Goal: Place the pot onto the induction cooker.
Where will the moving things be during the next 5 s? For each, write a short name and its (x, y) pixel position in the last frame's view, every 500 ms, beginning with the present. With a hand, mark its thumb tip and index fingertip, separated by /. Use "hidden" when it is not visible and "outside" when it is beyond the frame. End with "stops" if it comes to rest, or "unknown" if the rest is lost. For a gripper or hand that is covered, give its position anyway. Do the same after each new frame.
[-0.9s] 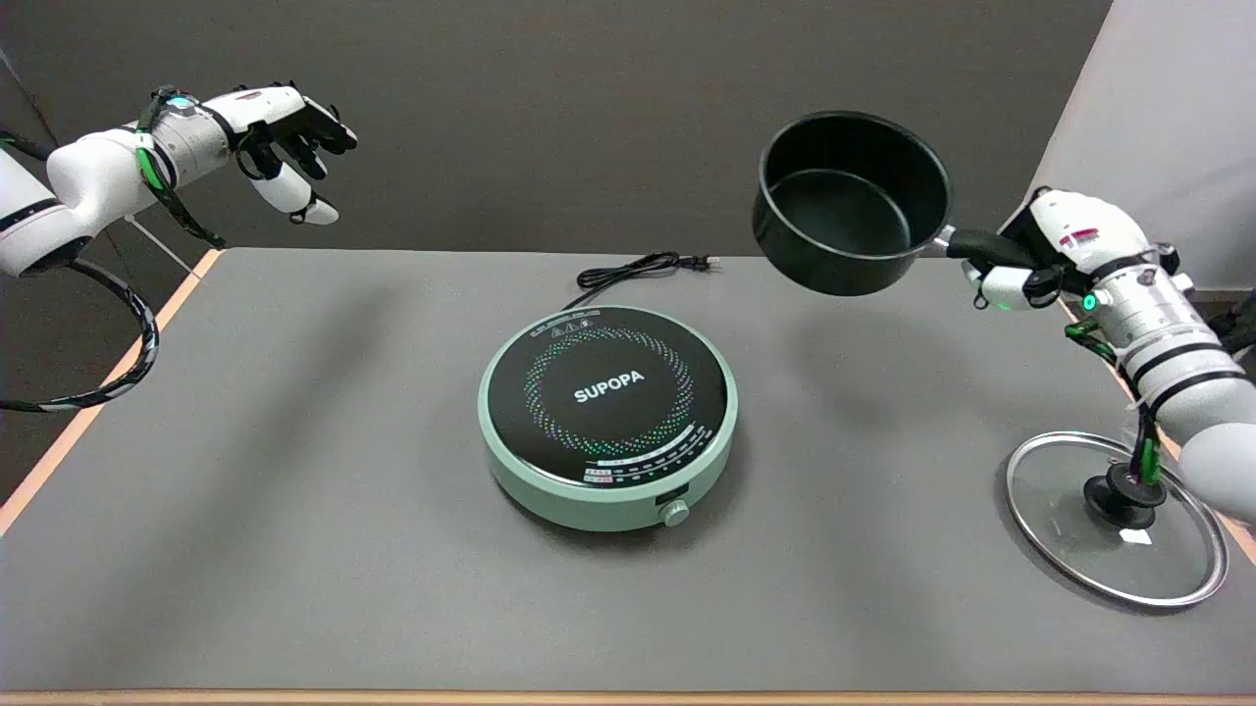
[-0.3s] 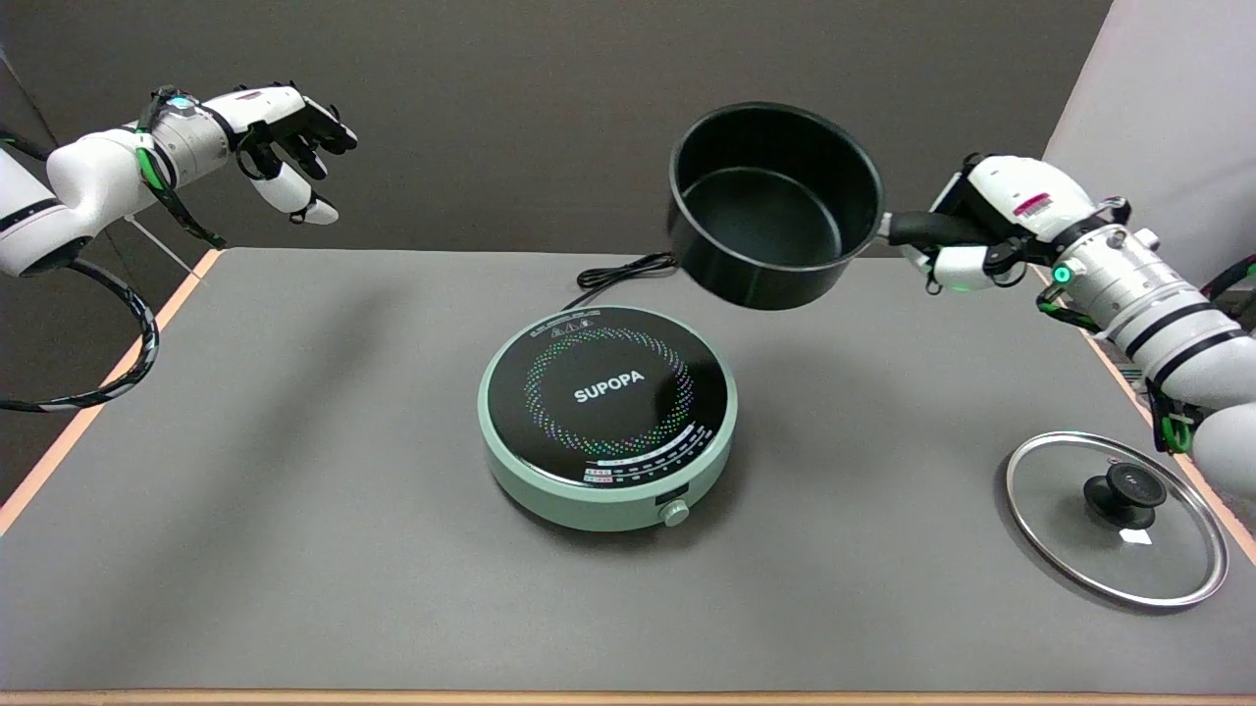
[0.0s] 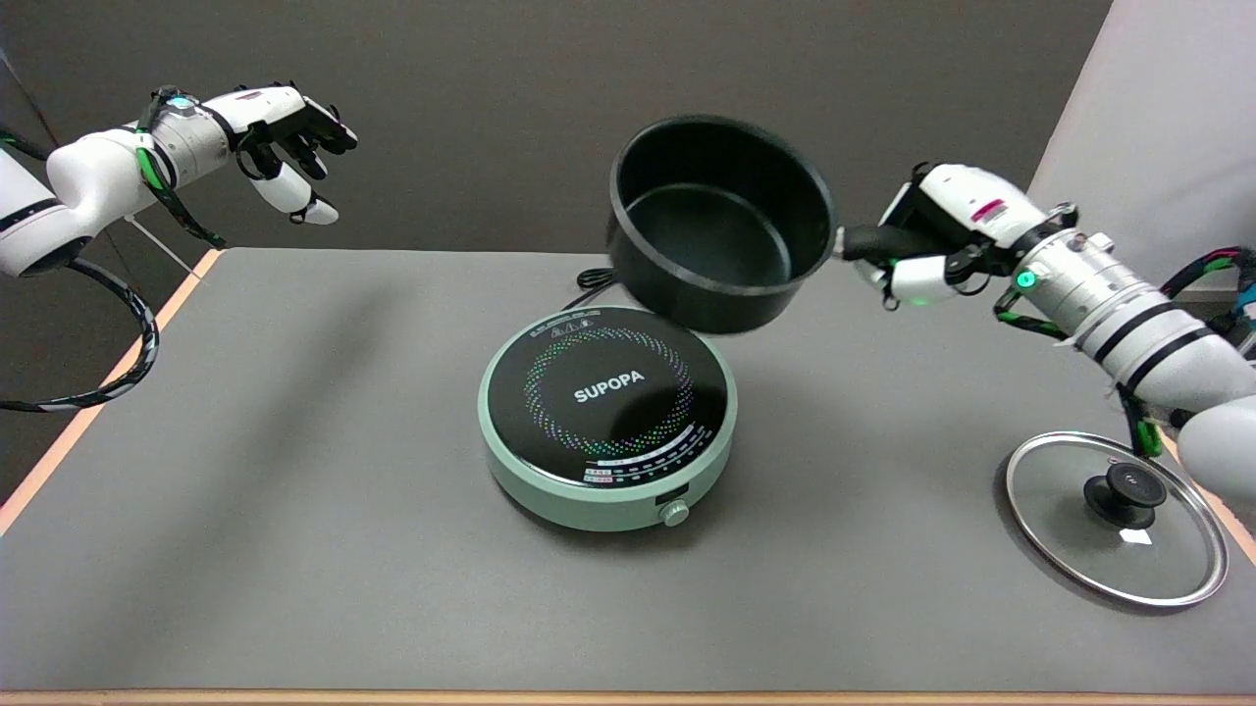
black saucepan: (732, 224) (661, 282) (615, 298) (584, 315) (583, 333) (593, 351) (606, 352) stops
right robot hand: (889, 292)/(866, 269) (834, 347)/(813, 318) (802, 354)/(778, 321) (781, 361)/(755, 327) (779, 371)/(754, 339) (785, 385)/(760, 352) (794, 388)/(769, 355) (803, 384)/(780, 353) (806, 383)/(782, 353) (811, 386)/(747, 260) (836, 394)/(744, 245)

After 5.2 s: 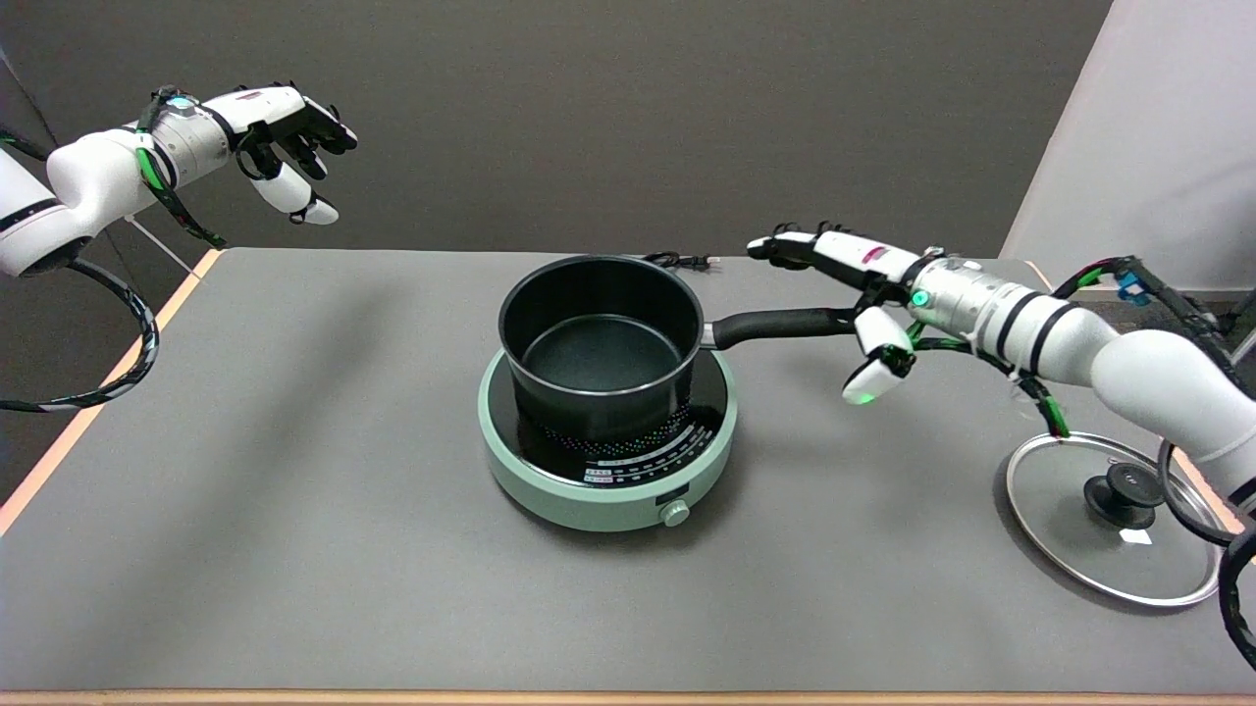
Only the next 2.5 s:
right robot hand: (848, 398)/(748, 249) (897, 334)/(798, 210) (980, 248)/(876, 169) (1085, 216)/(998, 168) (1075, 225)/(1021, 180) (1052, 227)/(1007, 184)

